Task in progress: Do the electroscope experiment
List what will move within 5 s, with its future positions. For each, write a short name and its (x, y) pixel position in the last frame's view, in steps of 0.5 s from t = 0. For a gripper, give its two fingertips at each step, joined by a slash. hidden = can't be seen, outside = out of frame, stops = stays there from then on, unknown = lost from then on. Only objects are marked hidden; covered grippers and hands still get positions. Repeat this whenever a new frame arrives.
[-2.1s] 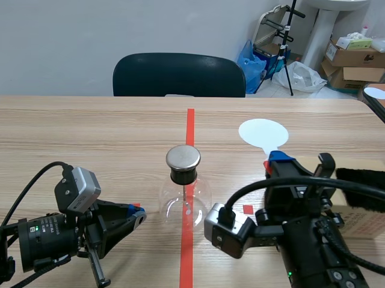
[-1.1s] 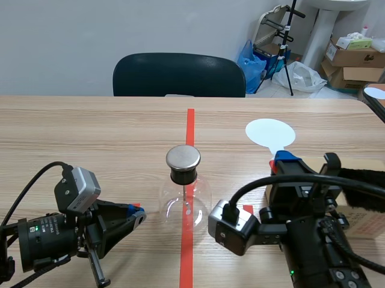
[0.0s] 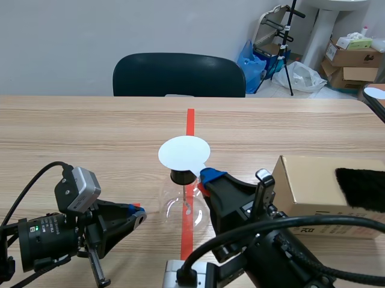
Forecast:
white paddle with red-taped handle: (189, 161) (189, 161) (211, 154) (232, 147) (258, 143) (272, 142) (231, 148) (195, 158) (189, 161) (192, 160) (205, 155)
robot's right gripper: (207, 180)/(207, 179) (207, 180)/(207, 179) (208, 179)/(208, 179) (239, 168)/(239, 167) (279, 163)/(279, 162) (285, 163)/(285, 162) (241, 168)/(241, 167) (209, 179)/(209, 178) (207, 180)/(207, 179) (207, 180)/(207, 179) (211, 178)/(211, 177)

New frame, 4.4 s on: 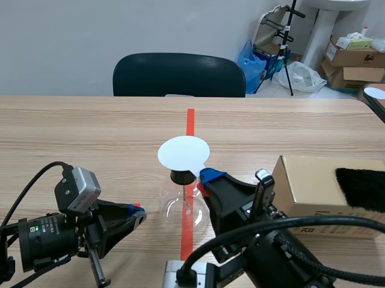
white paddle with red-taped handle: (189, 161) (203, 156) (216, 151) (246, 147) (275, 143) (293, 141) stops
robot's right gripper: (207, 180)/(207, 179) (209, 179)/(209, 178) (231, 170)/(232, 169) (281, 163)/(281, 162) (298, 164)/(299, 163) (298, 164)/(299, 163) (298, 164)/(299, 163) (298, 164)/(299, 163) (298, 164)/(299, 163) (298, 164)/(299, 163) (295, 163)/(295, 163)

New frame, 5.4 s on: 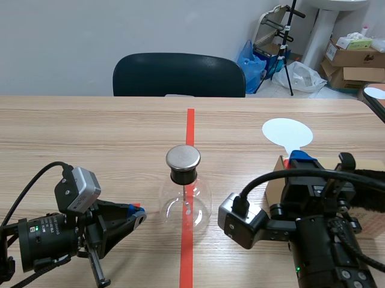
white paddle with red-taped handle: (289, 141) (289, 141) (289, 134) (303, 148) (317, 163) (325, 175) (329, 185) (322, 189) (321, 194) stops
robot's left gripper: (146, 212)/(146, 212) (146, 212)/(146, 212) (146, 212)/(146, 212) (125, 215)/(125, 215) (70, 238)/(70, 238) (64, 181)/(64, 278) (64, 181)/(64, 278) (65, 184)/(65, 284) stops
robot's right gripper: (295, 163)/(295, 163) (295, 163)/(295, 163) (296, 158)/(296, 157) (335, 165)/(336, 164) (341, 195)/(342, 194) (331, 206)/(332, 206) (343, 209)/(344, 208) (334, 212)/(334, 211) (331, 217)/(332, 216) (317, 237)/(353, 197) (317, 237)/(353, 197)

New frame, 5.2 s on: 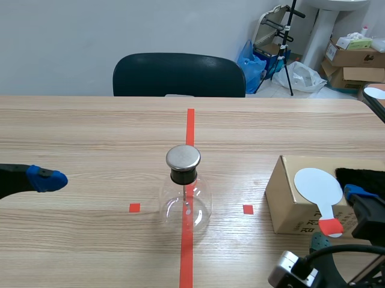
robot's left gripper: (66, 185)/(66, 285) (66, 185)/(66, 285) (67, 187)/(67, 286) (67, 187)/(67, 286) (67, 187)/(67, 286) (67, 187)/(67, 286) (67, 187)/(67, 286) (67, 187)/(67, 286) (67, 187)/(67, 286) (67, 186)/(67, 285) (73, 155)/(117, 211)
robot's right gripper: (317, 237)/(353, 197) (317, 237)/(353, 197) (317, 237)/(353, 197) (317, 237)/(353, 197) (317, 237)/(353, 197) (317, 237)/(353, 197) (317, 237)/(353, 197) (316, 237)/(350, 197) (316, 237)/(350, 197) (342, 283)/outside (355, 201)/outside

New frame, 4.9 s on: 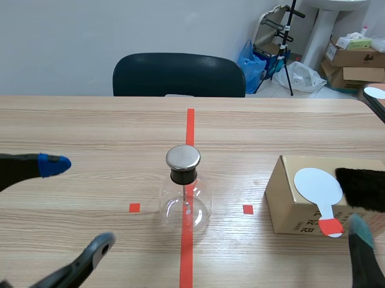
robot's left gripper: (72, 169)/(109, 232) (56, 102)/(118, 139) (60, 111)/(120, 149) stops
robot's right gripper: (361, 225)/outside (312, 162)/outside (282, 149)/(358, 101) (283, 164)/(357, 121) (284, 170)/(357, 127) (284, 166)/(357, 123) stops

